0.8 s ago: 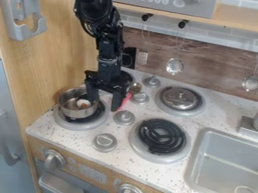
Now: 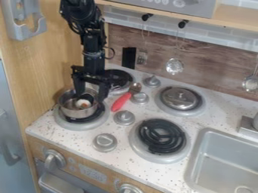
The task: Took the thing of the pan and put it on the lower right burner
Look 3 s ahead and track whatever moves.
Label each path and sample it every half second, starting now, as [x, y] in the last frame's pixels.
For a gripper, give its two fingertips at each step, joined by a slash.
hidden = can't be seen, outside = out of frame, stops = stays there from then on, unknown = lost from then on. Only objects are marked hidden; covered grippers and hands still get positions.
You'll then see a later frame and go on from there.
toy sushi roll: [85, 102] [83, 101] [79, 100] [100, 100] [120, 100] [135, 117] [142, 135]
black robot gripper: [80, 96]/[101, 101] [71, 99]/[93, 103] [69, 106]/[89, 108] [90, 105]/[108, 109] [111, 103]/[127, 110] [126, 119]/[140, 129] [132, 136]/[146, 147]

